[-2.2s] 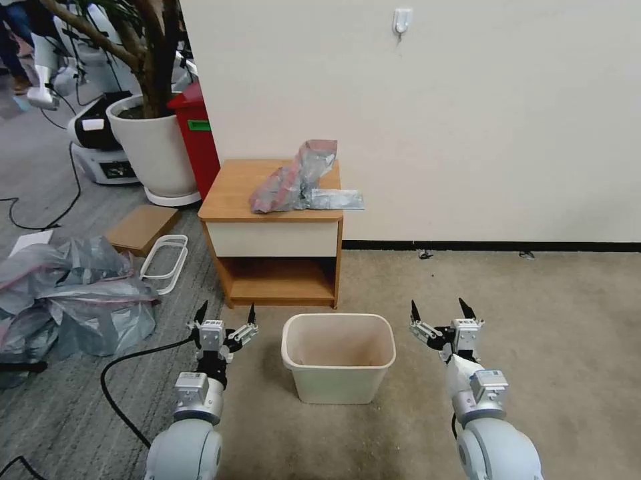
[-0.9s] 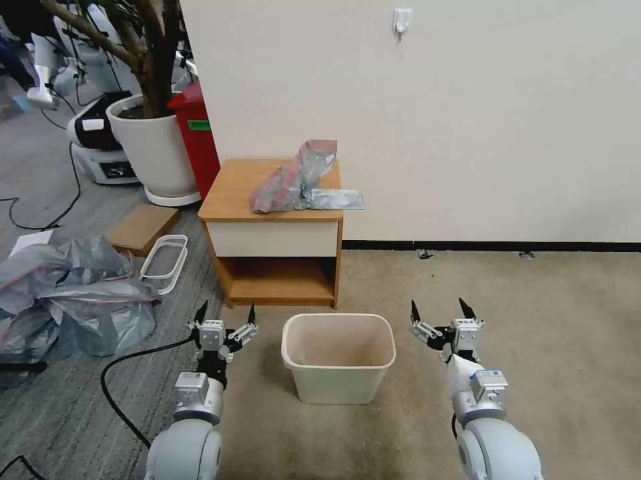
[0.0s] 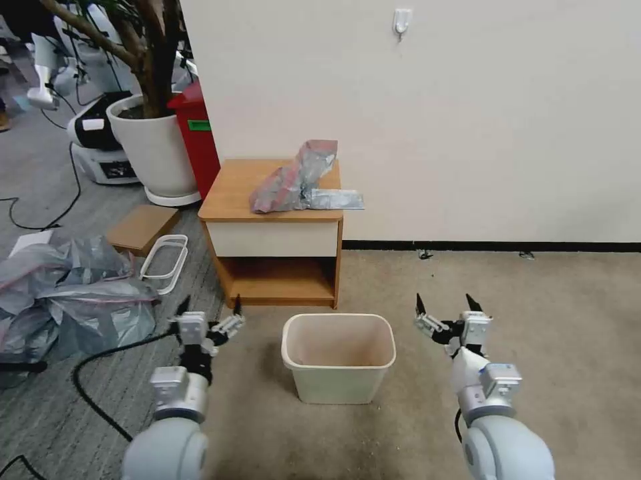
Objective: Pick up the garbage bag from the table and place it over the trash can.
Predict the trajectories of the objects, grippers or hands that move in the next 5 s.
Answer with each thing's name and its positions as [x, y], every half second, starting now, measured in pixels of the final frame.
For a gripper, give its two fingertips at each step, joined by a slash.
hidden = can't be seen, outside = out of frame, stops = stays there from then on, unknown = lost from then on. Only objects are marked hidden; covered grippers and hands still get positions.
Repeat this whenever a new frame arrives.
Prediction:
gray garbage bag with pink edge: [303, 185] [303, 185] [303, 185] [303, 185] [303, 185] [303, 185] [304, 185] [306, 184] [308, 196] [303, 230] [298, 271]
robot's left gripper: [191, 298]/[239, 296] [179, 300]/[228, 296] [179, 306]/[227, 302] [172, 310]/[220, 303] [157, 315]/[205, 306] [152, 318]/[200, 307] [145, 320]/[195, 308] [146, 322]/[195, 311] stops
robot's right gripper: [468, 296]/[419, 295] [478, 275]/[427, 268] [449, 262]/[410, 247] [377, 242]/[369, 207] [353, 223]/[344, 191] [353, 217]/[343, 187] [348, 208]/[342, 189] [348, 198]/[348, 198] [357, 205]/[356, 205] [344, 258]/[343, 258] [336, 331]/[336, 331]

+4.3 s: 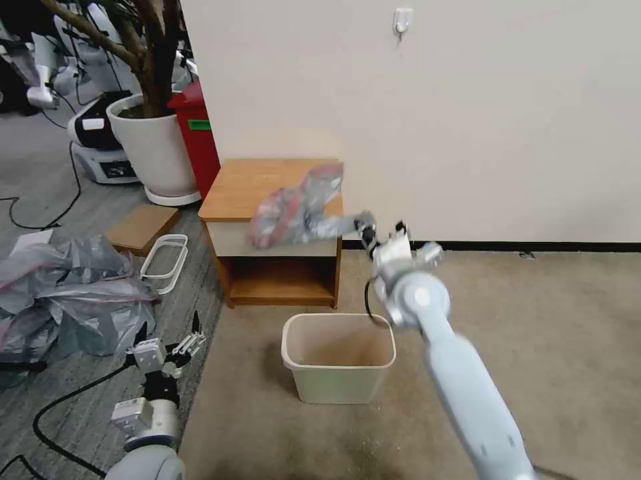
gray garbage bag with pink edge: [306, 213] [300, 254] [295, 296] [293, 329] [299, 330] [306, 331] [302, 331] [301, 330] [301, 330] [303, 328] [309, 329]
robot's left gripper: [148, 325]/[196, 313] [149, 324]/[197, 313] [154, 321]/[202, 310] [161, 319]/[209, 310] [174, 312]/[221, 307] [262, 292]/[296, 284] [273, 317]/[311, 312] [255, 332]/[291, 327] [263, 337]/[288, 334] [268, 344]/[295, 340] [275, 346]/[301, 342]
robot's right gripper: [356, 223]/[356, 223] [330, 317]/[330, 317] [349, 339]/[349, 339] [374, 340]/[358, 330] [414, 330]/[378, 311] [420, 331]/[383, 311] [433, 337]/[396, 315] [432, 340]/[397, 316] [434, 341]/[400, 318] [436, 343]/[402, 320] [437, 341]/[406, 320]

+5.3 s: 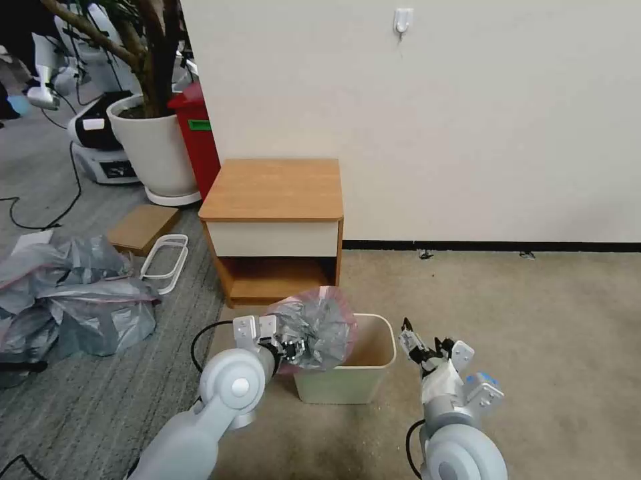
gray garbage bag with pink edge: [312, 330] [319, 330] [319, 329] [318, 332] [316, 332] [310, 332] [299, 333] [295, 333] [292, 334] [290, 337] [287, 330]
beige trash can: [339, 357] [339, 357] [339, 357] [340, 357] [340, 355] [332, 349] [321, 348] [316, 347] [314, 347] [314, 350] [314, 354]
robot's left gripper: [276, 346]/[302, 342] [278, 345]/[304, 340] [284, 342]/[305, 338] [287, 343]/[301, 339] [293, 345]/[294, 344] [285, 338]/[286, 337] [275, 336]/[276, 336] [267, 333]/[269, 333] [265, 335]/[267, 335] [264, 337]/[266, 337] [261, 341]/[263, 341]
robot's right gripper: [436, 341]/[407, 321] [435, 342]/[406, 322] [434, 342]/[406, 322] [435, 343]/[407, 324] [438, 337]/[410, 319] [407, 308]/[375, 300] [346, 321]/[318, 324] [335, 327]/[310, 332] [322, 323]/[305, 327] [310, 326]/[310, 326] [304, 308]/[304, 308]

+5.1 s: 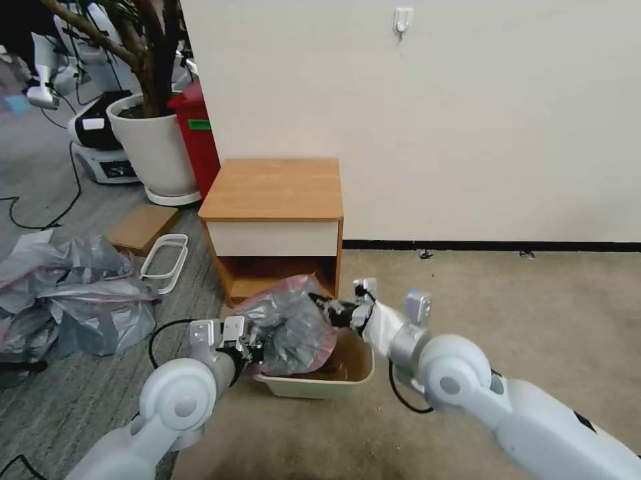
gray garbage bag with pink edge: [286, 328] [302, 323] [306, 315] [303, 310] [299, 309] [301, 310] [301, 315] [301, 321] [300, 324] [305, 327] [306, 326]
beige trash can: [314, 355] [317, 355] [314, 341] [302, 331] [293, 323] [295, 324] [295, 328] [296, 334] [296, 338] stops
robot's left gripper: [261, 343]/[263, 342] [262, 343]/[264, 343] [259, 327]/[261, 327] [251, 314]/[253, 313] [245, 305]/[247, 305] [244, 303]/[245, 302] [249, 312]/[250, 312] [248, 318]/[249, 318] [247, 320]/[249, 320] [251, 323]/[252, 323] [260, 321]/[261, 321]
robot's right gripper: [308, 300]/[308, 300] [347, 283]/[347, 283] [364, 292]/[364, 292] [368, 301]/[368, 301] [372, 303]/[372, 303] [371, 312]/[371, 312] [373, 305]/[373, 305] [373, 311]/[373, 311] [388, 310]/[370, 313] [395, 304]/[358, 309] [392, 319]/[375, 320]

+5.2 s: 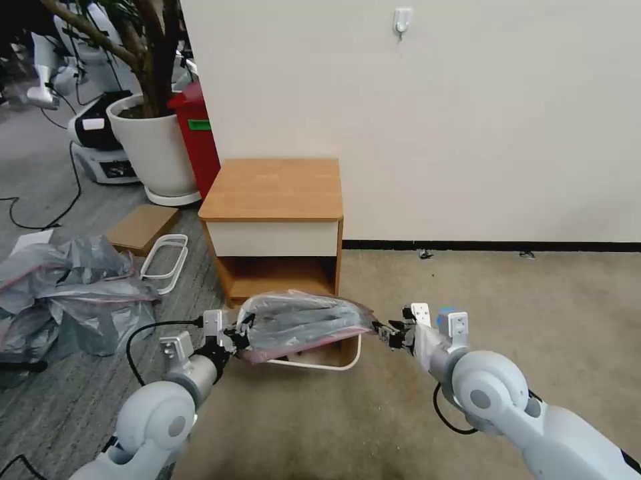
gray garbage bag with pink edge: [304, 324] [296, 313] [291, 301] [301, 299] [308, 297] [313, 296] [314, 299] [311, 292] [310, 286] [304, 288] [302, 289]
beige trash can: [299, 332] [292, 322] [291, 309] [300, 307] [307, 306] [311, 306] [313, 308] [309, 302] [303, 296] [298, 294] [293, 295]
robot's left gripper: [254, 318]/[255, 318] [245, 310]/[247, 310] [243, 301]/[245, 300] [251, 298]/[253, 298] [259, 297]/[260, 297] [264, 298]/[266, 298] [265, 300]/[267, 299] [263, 295]/[264, 295] [257, 290]/[258, 290] [253, 292]/[254, 291] [246, 293]/[248, 292]
robot's right gripper: [391, 321]/[375, 322] [406, 309]/[372, 307] [376, 306]/[345, 286] [349, 310]/[325, 288] [348, 311]/[326, 292] [342, 305]/[330, 295] [334, 302]/[332, 300] [331, 295]/[331, 295] [339, 304]/[339, 304] [344, 318]/[344, 318] [359, 324]/[351, 318]

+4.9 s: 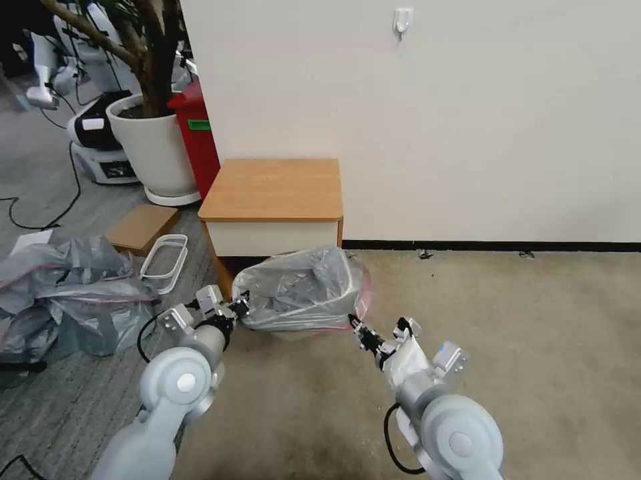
gray garbage bag with pink edge: [302, 289] [302, 287] [297, 294] [295, 297] [298, 302] [298, 305] [299, 308] [299, 311] [299, 313] [298, 314] [284, 301]
beige trash can: [293, 295] [292, 293] [287, 293] [286, 294] [288, 297] [291, 299] [294, 304] [296, 311] [296, 313] [296, 316] [280, 303]
robot's left gripper: [248, 295]/[249, 294] [246, 291]/[248, 290] [240, 285]/[242, 284] [234, 278]/[236, 278] [240, 280]/[241, 279] [244, 281]/[246, 281] [247, 286]/[249, 286] [250, 292]/[251, 291] [254, 296]/[256, 295] [252, 301]/[253, 300] [236, 293]/[238, 293]
robot's right gripper: [356, 322]/[351, 318] [377, 326]/[355, 310] [399, 295]/[373, 285] [385, 295]/[372, 297] [372, 296]/[360, 298] [363, 297]/[358, 298] [357, 303]/[357, 303] [355, 307]/[355, 307] [355, 307]/[355, 307] [363, 301]/[358, 302] [393, 299]/[371, 306]

